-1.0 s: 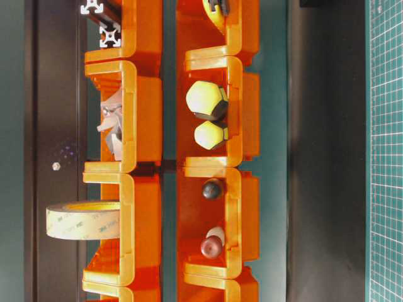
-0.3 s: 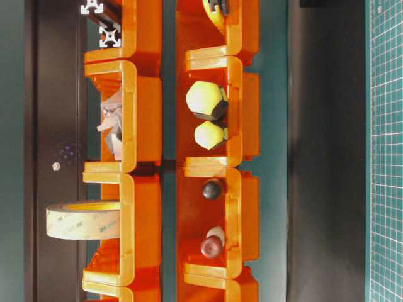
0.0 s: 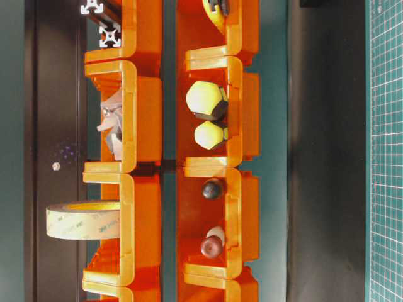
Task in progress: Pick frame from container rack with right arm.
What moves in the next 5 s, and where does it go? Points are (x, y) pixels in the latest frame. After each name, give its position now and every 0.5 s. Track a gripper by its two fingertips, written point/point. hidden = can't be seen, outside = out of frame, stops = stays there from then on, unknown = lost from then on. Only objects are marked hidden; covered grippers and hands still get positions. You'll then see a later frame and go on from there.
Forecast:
black aluminium extrusion frame: (108, 14) (108, 14) (108, 14) (108, 14) (108, 14) (108, 14) (93, 9) (48, 10) (69, 22) (142, 40) (228, 92)
black two-finger gripper: outside outside outside outside (69, 18)/(120, 14) (85, 21)/(123, 17) outside outside outside outside outside

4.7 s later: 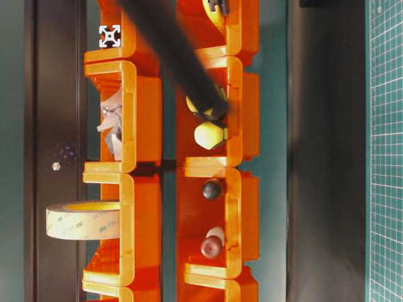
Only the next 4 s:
black aluminium extrusion frame: (171, 47) (266, 123) (346, 182) (373, 174) (397, 160) hidden hidden hidden hidden
black two-finger gripper: outside outside (312, 174)/(348, 151) (341, 168)/(371, 148) (373, 158)/(402, 136) (402, 144)/(402, 96) (371, 123)/(401, 81) (326, 113)/(398, 75) outside

